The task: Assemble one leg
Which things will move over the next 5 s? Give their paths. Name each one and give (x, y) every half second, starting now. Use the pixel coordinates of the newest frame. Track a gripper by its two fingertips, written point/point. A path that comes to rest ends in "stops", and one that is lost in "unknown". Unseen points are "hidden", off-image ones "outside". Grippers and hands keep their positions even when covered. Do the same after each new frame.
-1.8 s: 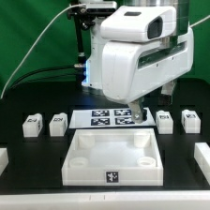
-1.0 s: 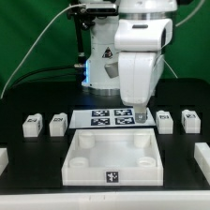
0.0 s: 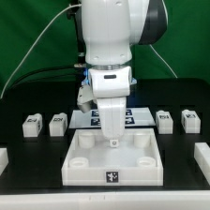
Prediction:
white square tabletop: (113, 157) (115, 157) (116, 156) (128, 161) (154, 168) (159, 170) stops
gripper: (114, 144)/(112, 129) (113, 139)/(113, 133) (113, 137)/(113, 135) (117, 138)/(117, 137) (150, 151)/(150, 149) (151, 152)/(150, 149) (152, 158)/(148, 143) (152, 159)/(148, 143) (158, 138)/(161, 124) (176, 121)/(198, 111) (181, 117)/outside

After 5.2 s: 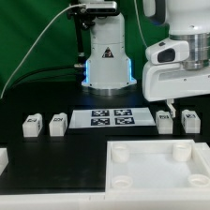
white table leg with tags: (191, 121) (191, 121) (191, 121) (191, 121) (193, 121) (194, 121) (192, 118) (189, 104) (185, 94) (176, 96) (168, 98)
gripper: (180, 117)/outside (181, 115)/outside (183, 115)/outside (181, 121)/(208, 119) (182, 121)/(206, 120) (188, 121)/(201, 120) (186, 119)/(199, 117) (182, 85)/(197, 82) (177, 86)/(193, 84) (165, 80)/(183, 78) (157, 87)/(175, 86)

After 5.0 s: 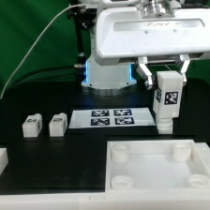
white table leg with tags: (168, 98) (187, 129) (199, 144) (203, 152) (201, 161) stops
gripper: (157, 87)/(175, 86) (174, 117)/(194, 114) (186, 134)/(205, 131) (192, 142)/outside (189, 151)/(208, 148) (182, 153)/outside (178, 153)/outside (180, 153)/outside (181, 144)/outside (181, 144)/outside (179, 141)/outside

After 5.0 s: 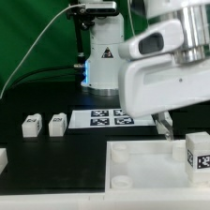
gripper: (179, 141)/outside (178, 144)/outside (184, 153)/outside (192, 151)/outside (192, 150)/outside (189, 149)/(208, 153) (194, 147)/(205, 154) (184, 147)/outside (177, 157)/outside (187, 155)/outside (188, 149)/(207, 153)

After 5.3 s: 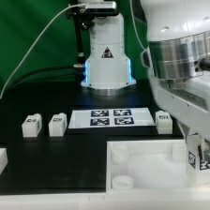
gripper: (196, 147)/(206, 155) (200, 144)/outside (183, 149)/outside (178, 153)/outside (191, 151)/outside (201, 149)/outside (196, 149)/outside (179, 152)/outside (178, 155)/outside (189, 152)/outside (195, 149)/(207, 158)

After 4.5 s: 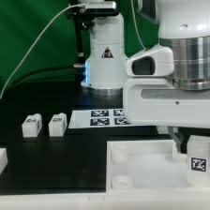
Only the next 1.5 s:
gripper: (189, 152)/outside (195, 149)/(207, 158) (200, 148)/(203, 159) (202, 147)/(202, 160)

